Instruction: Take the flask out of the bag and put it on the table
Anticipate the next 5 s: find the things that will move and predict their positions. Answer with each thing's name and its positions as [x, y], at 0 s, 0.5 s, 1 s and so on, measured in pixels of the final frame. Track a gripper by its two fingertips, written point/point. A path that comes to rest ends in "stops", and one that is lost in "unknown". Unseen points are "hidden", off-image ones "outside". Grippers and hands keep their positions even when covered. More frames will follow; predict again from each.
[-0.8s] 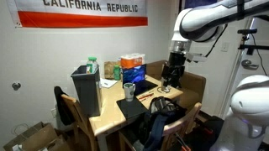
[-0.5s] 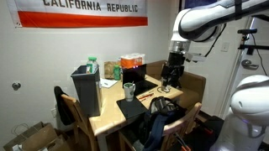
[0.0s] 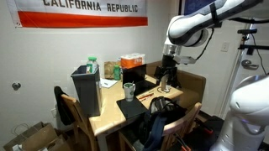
stainless steel flask: [166, 116] [166, 116] [166, 116] [166, 116] [166, 116] [166, 116] [166, 116] [166, 116] [166, 107] [163, 93] [147, 82]
gripper: [168, 83]/[158, 85] [159, 84]/[150, 85] [156, 89]/[148, 91] [159, 95]/[151, 98] [163, 97]/[155, 100] [163, 99]/[156, 102] [164, 104]/[157, 107] [164, 106]/[162, 108] [163, 101]/[163, 101] [162, 87]/[161, 88] [146, 75]/[145, 75]

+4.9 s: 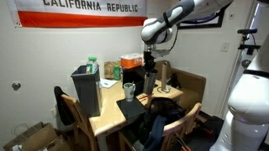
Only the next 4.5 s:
stainless steel flask: [150, 82] [130, 81] [116, 91] [114, 100] [114, 102] [113, 104] stops
gripper: [149, 76]/[148, 76] [128, 73]/[127, 73] [116, 86]/[115, 86] [113, 96]/[112, 96] [113, 99]/[112, 99] [112, 98]/[111, 99] [113, 95]/[107, 98] [114, 91]/[105, 95] [122, 79]/[113, 82] [140, 74]/[131, 78]

